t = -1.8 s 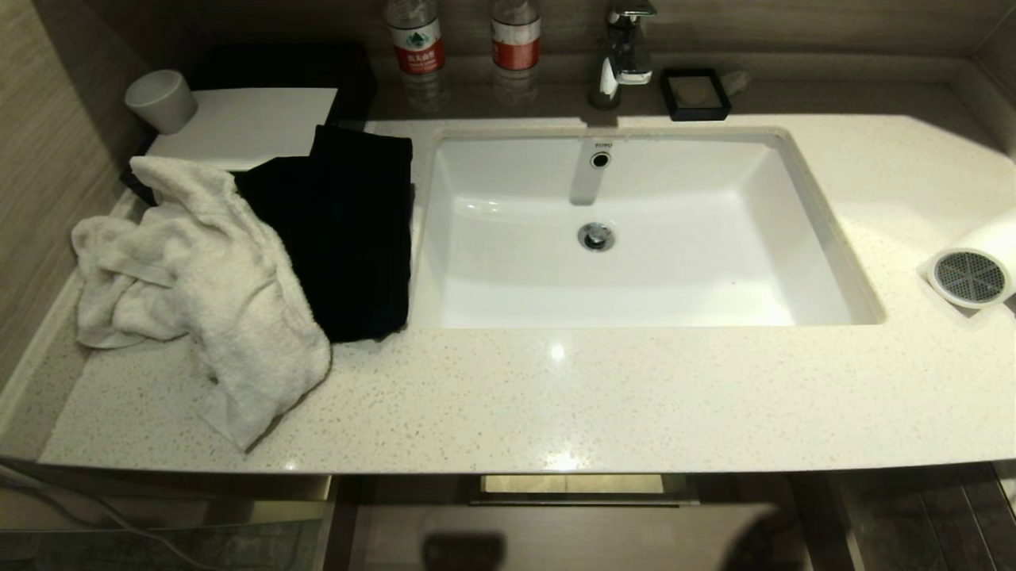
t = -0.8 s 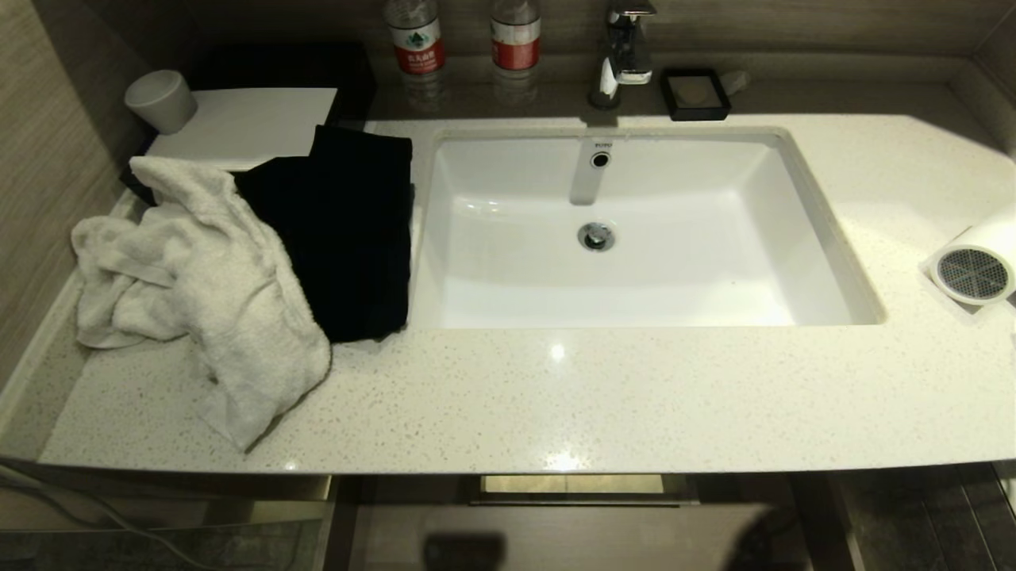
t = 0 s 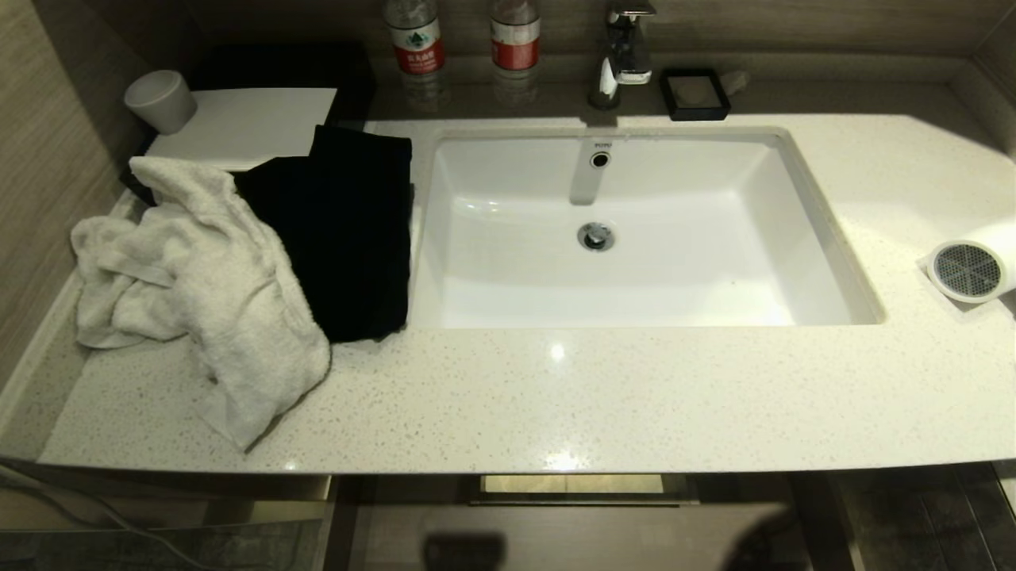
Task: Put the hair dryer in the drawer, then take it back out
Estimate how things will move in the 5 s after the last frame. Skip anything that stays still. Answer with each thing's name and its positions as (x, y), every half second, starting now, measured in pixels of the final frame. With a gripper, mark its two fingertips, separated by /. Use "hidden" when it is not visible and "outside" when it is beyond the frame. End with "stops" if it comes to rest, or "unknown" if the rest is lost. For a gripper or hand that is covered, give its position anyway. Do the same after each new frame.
wooden drawer: (581, 536) (581, 536) (581, 536) (581, 536) (581, 536) (581, 536) (581, 536) (581, 536) (581, 531) (578, 509) (574, 469)

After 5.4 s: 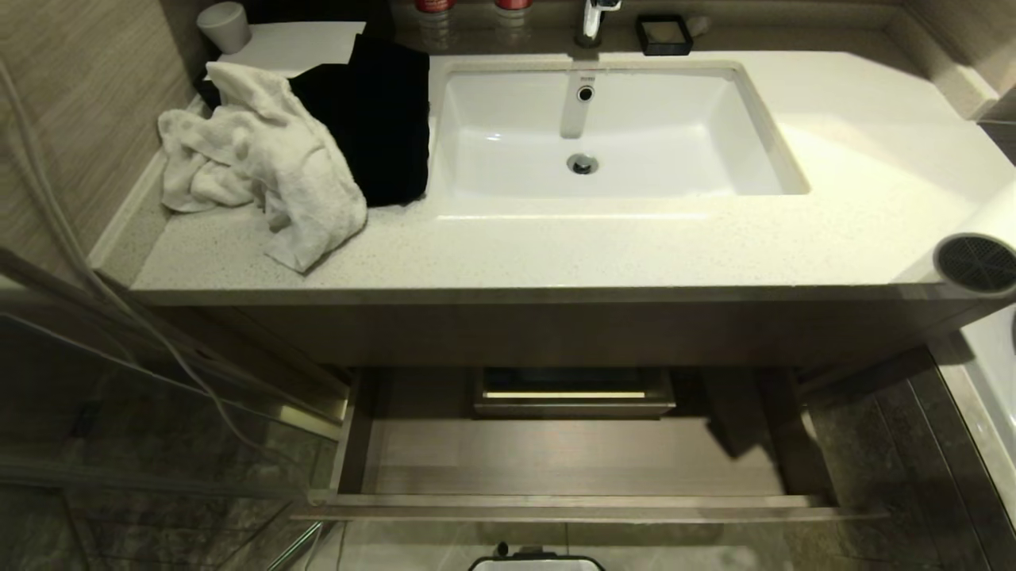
white hair dryer: (1000, 259) (1000, 261) (999, 266) (994, 286) (989, 297) (989, 301) (984, 309) (979, 317) (973, 335) (956, 374) (942, 392)
wooden drawer: (573, 439) (570, 404) (569, 390) (571, 386) (578, 377) (582, 369) (587, 373) (591, 379) (595, 385) stops

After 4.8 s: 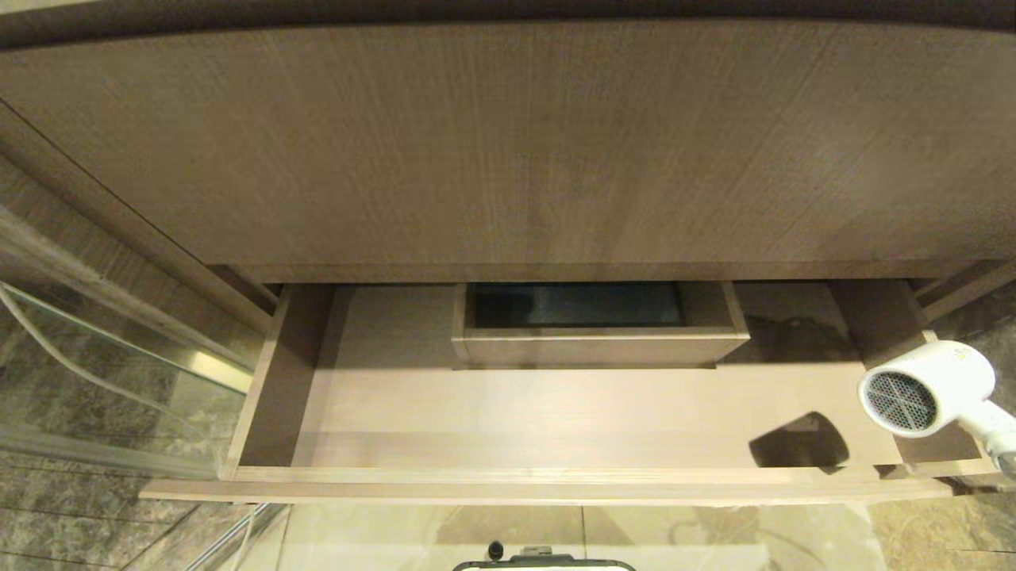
white hair dryer: (946, 398) (937, 382) (927, 366) (895, 357) (876, 356) (856, 351) (845, 352) (834, 354) (821, 357) (812, 359) (806, 370)
robot's right gripper: outside (1013, 463)/outside (984, 423)/(1012, 423) (939, 398)/(964, 399) (917, 389)/(942, 389) (896, 382)/(919, 381) (885, 385)/(907, 384) (869, 382)/(890, 380) (853, 384)/(873, 381) (848, 386)/(867, 384) (841, 394)/(859, 391)

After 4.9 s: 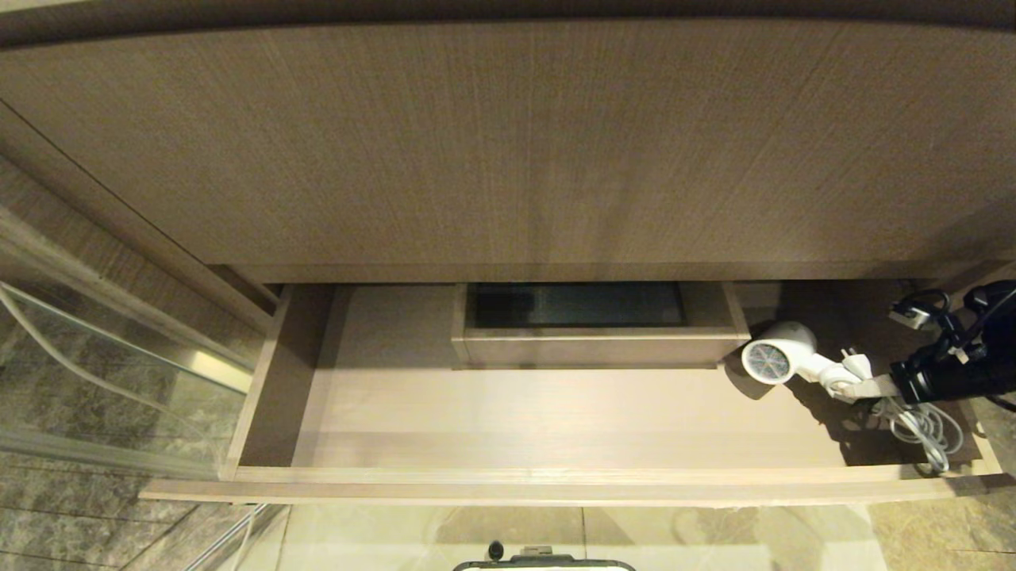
white hair dryer: (808, 366) (802, 377) (802, 377) (806, 391) (810, 404) (815, 419) (818, 424) (818, 424) (818, 424) (808, 397) hidden
wooden drawer: (595, 389) (595, 389) (595, 393) (597, 404) (599, 414) (602, 428) (603, 433) (603, 433) (603, 433) (598, 408) (595, 367)
robot's right gripper: (843, 394)/(862, 391) (834, 396)/(863, 391) (845, 382)/(883, 374) (910, 371)/(944, 364) (998, 434)/(1000, 433) outside outside outside outside (987, 548)/(989, 548) (979, 408)/(981, 408)

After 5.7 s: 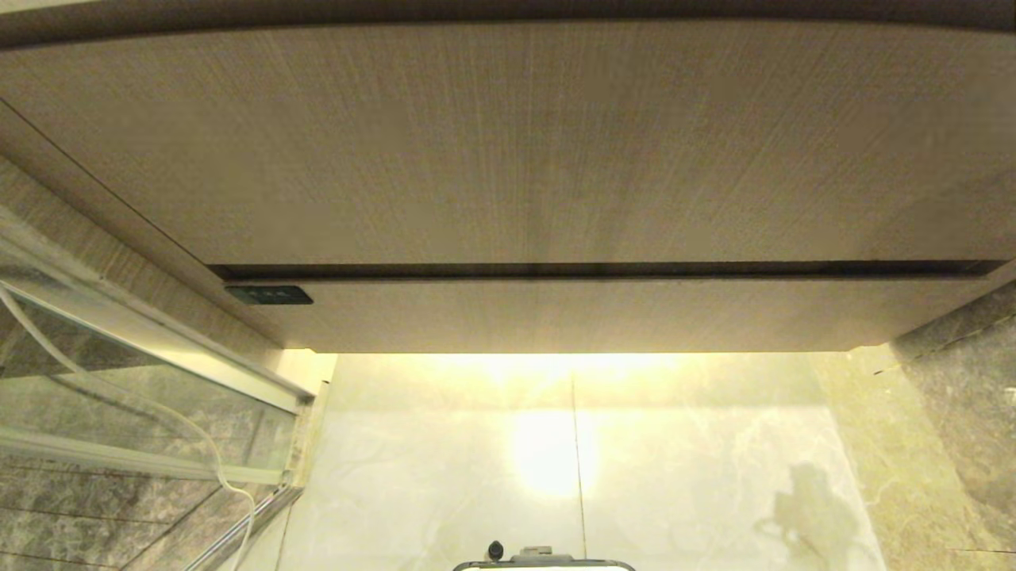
robot's right gripper: (1007, 399)/(1010, 399) outside outside outside outside outside outside outside outside (789, 345)/(823, 343) (747, 394)/(792, 359)

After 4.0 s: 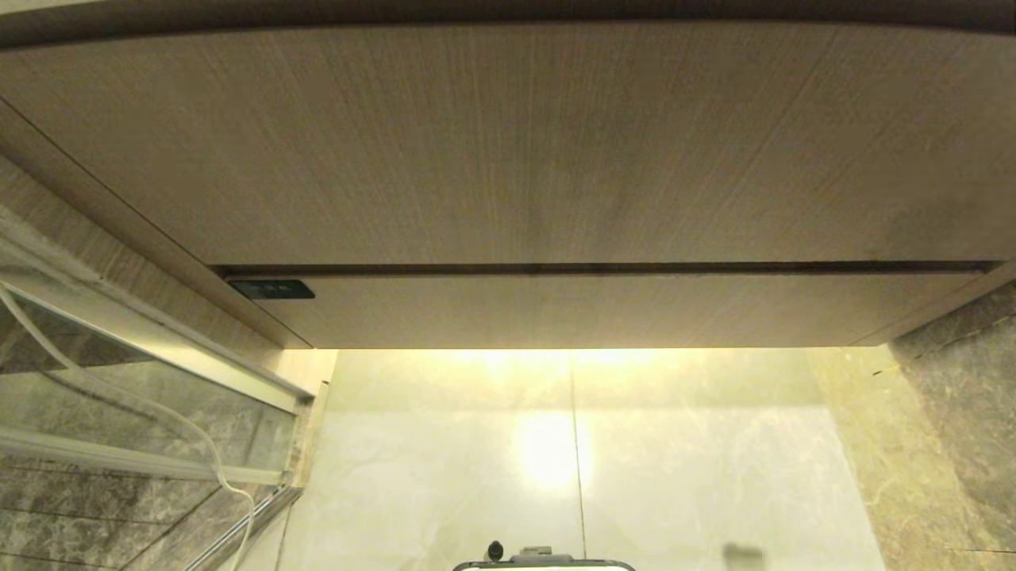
robot's right gripper: outside (789, 345)/(823, 343) (747, 394)/(792, 359) (771, 399)/(800, 325) (760, 393)/(786, 312) (739, 374)/(772, 298) (724, 362)/(758, 289) (714, 353)/(748, 283) (704, 341)/(739, 272) (703, 333)/(737, 268) (711, 345)/(744, 283)

